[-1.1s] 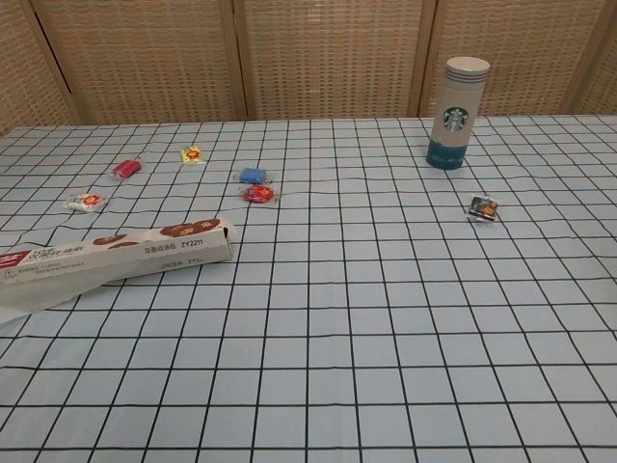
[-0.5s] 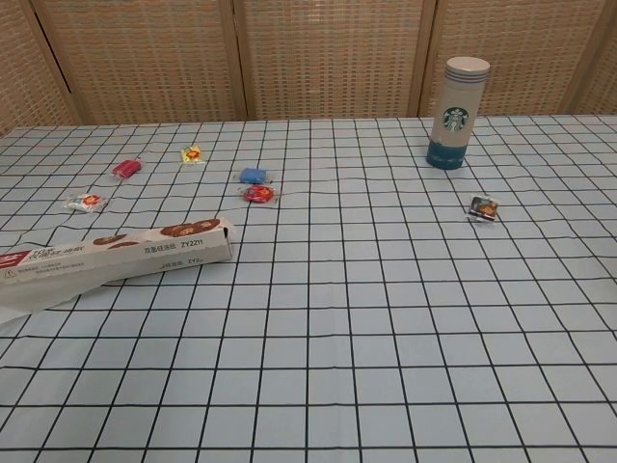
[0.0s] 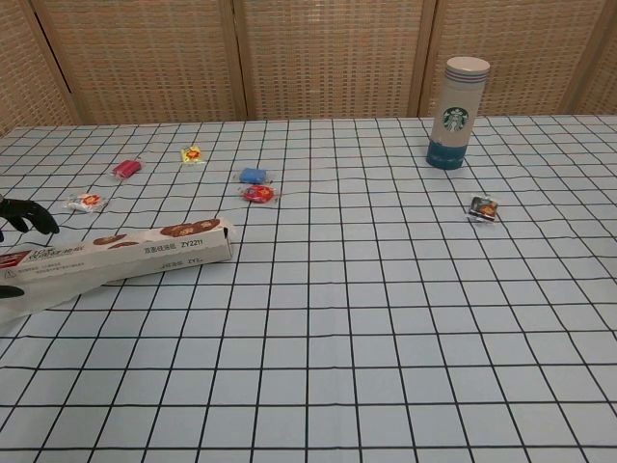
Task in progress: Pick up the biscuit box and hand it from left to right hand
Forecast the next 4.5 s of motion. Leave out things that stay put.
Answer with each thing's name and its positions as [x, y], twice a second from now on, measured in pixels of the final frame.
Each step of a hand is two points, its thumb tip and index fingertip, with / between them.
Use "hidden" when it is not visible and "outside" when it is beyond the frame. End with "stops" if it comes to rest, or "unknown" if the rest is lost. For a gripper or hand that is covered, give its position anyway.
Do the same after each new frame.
long white box with biscuit pictures: [102, 262] [103, 258] [126, 230] [225, 181] [374, 168] [415, 153] [429, 143] [434, 141] [443, 136] [468, 143]
left robot hand: [24, 292]/[58, 231] [34, 293]/[59, 241] [60, 259]/[72, 214] [150, 208]/[165, 161] [285, 195]/[297, 145] [320, 183]/[331, 133] [336, 175]/[344, 123] [341, 168]/[349, 117] [296, 150]/[326, 13] outside
right robot hand: outside outside outside outside [571, 169]/[490, 51] [525, 198]/[455, 93] [467, 190]/[416, 88] [460, 168]/[443, 110] [467, 165]/[455, 106] [488, 172]/[474, 114]

